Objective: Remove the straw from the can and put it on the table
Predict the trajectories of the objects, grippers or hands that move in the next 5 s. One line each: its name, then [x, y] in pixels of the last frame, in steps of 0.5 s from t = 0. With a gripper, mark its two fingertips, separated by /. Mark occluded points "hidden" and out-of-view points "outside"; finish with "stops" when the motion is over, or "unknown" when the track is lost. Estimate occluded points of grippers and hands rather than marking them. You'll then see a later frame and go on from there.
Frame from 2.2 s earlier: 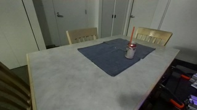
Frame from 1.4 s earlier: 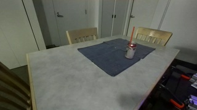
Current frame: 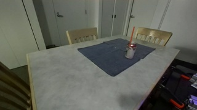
gripper: outside [150, 15]/[145, 16] [146, 24]/[140, 26] [146, 24]/[140, 26] [146, 24]/[141, 26] [146, 24]/[142, 26] [142, 27]/[141, 29] [136, 31]/[135, 33] [135, 30]/[133, 32] [143, 26]/[141, 28] [145, 26]/[143, 28]

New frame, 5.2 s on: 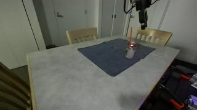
red straw: [130, 42] [130, 42] [130, 42] [130, 42] [130, 42] [130, 42] [132, 42] [133, 41] [135, 36] [136, 31] [136, 26]
gripper: [145, 27]/[143, 29] [144, 31]/[143, 33] [137, 32]/[134, 34] [133, 33]/[130, 35] [131, 33]/[128, 35] [130, 35]/[129, 36] [131, 36]/[130, 36] [132, 35]/[132, 35] [134, 27]/[133, 28] [135, 21]/[135, 21] [136, 16]/[136, 16]

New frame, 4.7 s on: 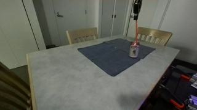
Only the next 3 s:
red straw: [136, 29] [136, 24] [133, 32] [129, 40] [126, 48] [120, 55] [109, 62]
gripper: [135, 19]/[135, 20] [136, 14]/[135, 14] [132, 10]/[132, 10] [124, 18]/[124, 18] [124, 36]/[124, 36] [117, 42]/[117, 43] [113, 34]/[111, 37]

